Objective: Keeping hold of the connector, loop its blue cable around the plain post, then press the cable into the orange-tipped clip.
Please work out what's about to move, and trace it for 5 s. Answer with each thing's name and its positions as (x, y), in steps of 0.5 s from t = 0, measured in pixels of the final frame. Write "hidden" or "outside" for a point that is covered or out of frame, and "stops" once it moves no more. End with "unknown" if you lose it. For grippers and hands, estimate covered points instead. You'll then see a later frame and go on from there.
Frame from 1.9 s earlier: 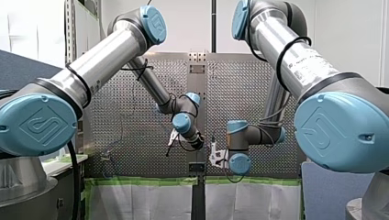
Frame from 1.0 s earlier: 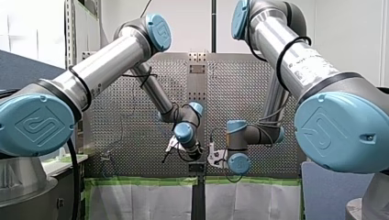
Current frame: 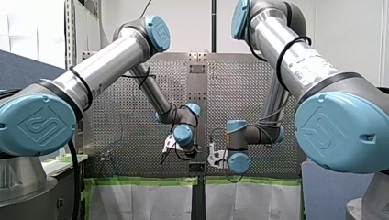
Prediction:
robot's right gripper: (231, 154) (232, 156) (232, 157) (233, 163) (234, 161) (237, 159) (241, 158) (245, 156) (248, 155) stops

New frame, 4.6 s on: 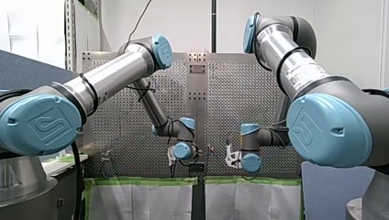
robot's left gripper: (196, 152) (195, 152) (192, 152) (190, 153) (191, 153) (191, 157) (193, 161) (194, 158) (199, 145) (203, 147) (202, 148)
robot's right gripper: (249, 155) (249, 154) (249, 161) (249, 161) (249, 161) (249, 161) (247, 162) (242, 164) stops

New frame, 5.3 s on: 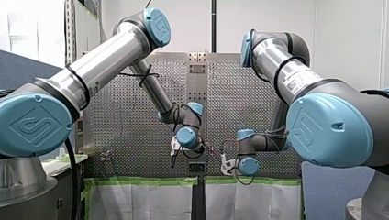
robot's left gripper: (202, 148) (204, 148) (203, 149) (194, 154) (196, 157) (197, 156) (194, 160) (192, 159) (189, 158) (187, 161) (191, 149)
robot's right gripper: (241, 165) (241, 165) (240, 166) (237, 172) (234, 164) (229, 164) (225, 163) (220, 162) stops

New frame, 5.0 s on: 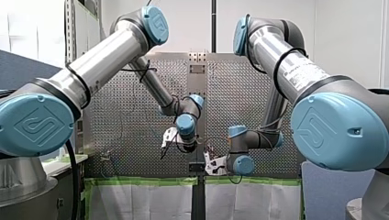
robot's left gripper: (191, 148) (192, 138) (191, 144) (185, 154) (179, 160) (179, 160) (180, 162) (179, 152) (186, 156) (186, 161) (183, 168)

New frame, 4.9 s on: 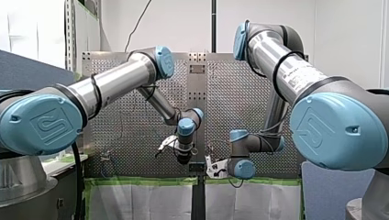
robot's left gripper: (184, 164) (180, 172) (178, 181) (180, 180) (180, 182) (182, 173) (182, 162) (185, 153) (181, 161) (187, 156) (191, 151)
robot's right gripper: (221, 165) (221, 165) (221, 165) (221, 165) (221, 165) (222, 165) (227, 165) (226, 159) (231, 153) (234, 152) (240, 153)

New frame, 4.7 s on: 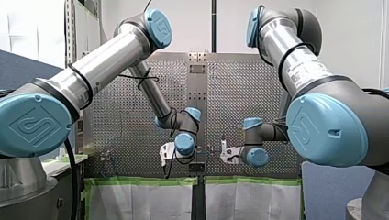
thin blue cable with connector: (216, 154) (218, 154) (220, 154) (222, 154) (222, 153) (223, 152) (223, 150) stops
robot's left gripper: (188, 154) (194, 149) (195, 153) (195, 156) (198, 152) (197, 151) (196, 154) (193, 146) stops
robot's right gripper: (236, 153) (242, 153) (248, 153) (251, 153) (253, 152) (254, 151) (255, 149) (257, 141) (259, 137) (258, 145) (257, 145)

